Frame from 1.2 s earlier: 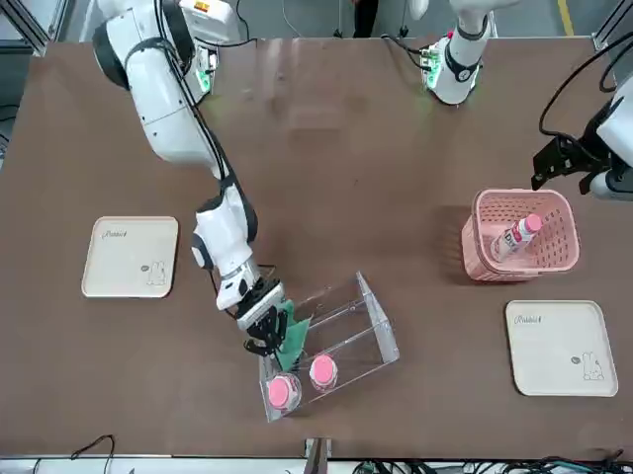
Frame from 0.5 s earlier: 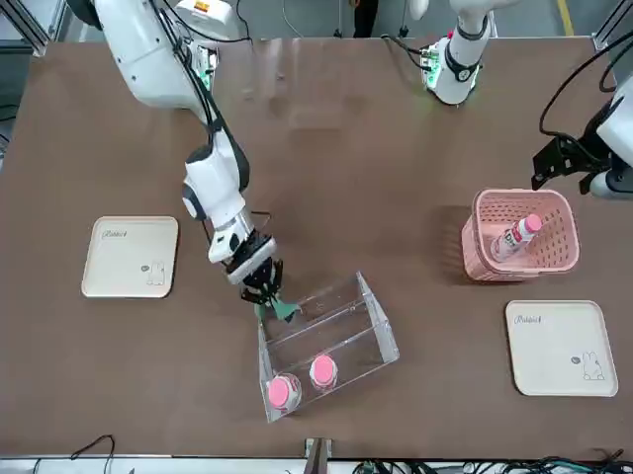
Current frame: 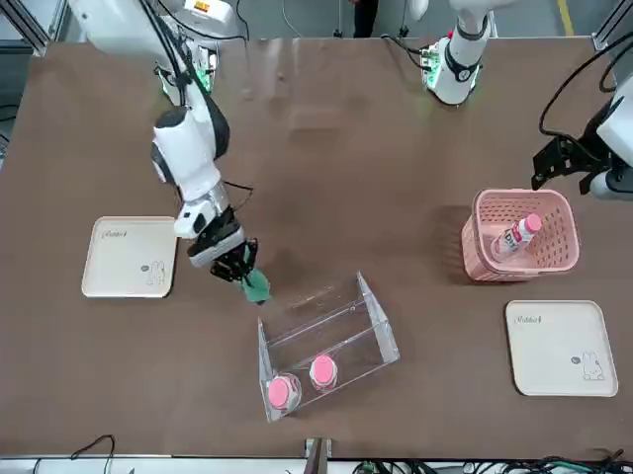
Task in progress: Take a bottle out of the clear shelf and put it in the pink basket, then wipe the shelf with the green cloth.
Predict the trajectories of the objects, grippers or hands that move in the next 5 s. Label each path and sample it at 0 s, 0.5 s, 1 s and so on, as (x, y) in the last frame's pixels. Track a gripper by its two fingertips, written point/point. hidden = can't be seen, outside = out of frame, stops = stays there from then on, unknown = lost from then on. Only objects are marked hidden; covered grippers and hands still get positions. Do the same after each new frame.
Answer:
green cloth: (254, 284) (228, 286) (184, 258) (135, 251) (130, 229) (121, 228) (123, 230) (118, 234) (107, 239) (104, 242) (101, 245)
left gripper: (244, 281)/(250, 277) (217, 282)/(222, 278) (171, 259)/(175, 253) (125, 248)/(127, 242) (120, 226)/(122, 221) (112, 224)/(114, 219) (114, 227)/(116, 222) (106, 231)/(108, 226) (92, 239)/(96, 232) (86, 245)/(93, 234) (79, 251)/(91, 235)

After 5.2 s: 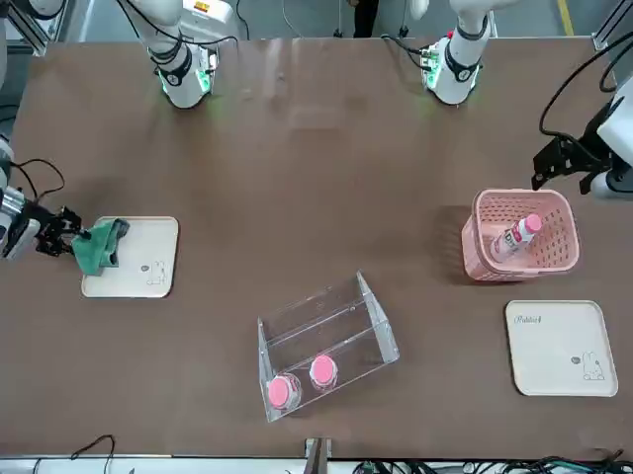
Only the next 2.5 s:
left gripper: (76, 253)/(90, 235) (70, 256)/(89, 242) (63, 260)/(88, 250) (56, 264)/(87, 257) (52, 225)/(88, 222) (47, 187)/(88, 187)

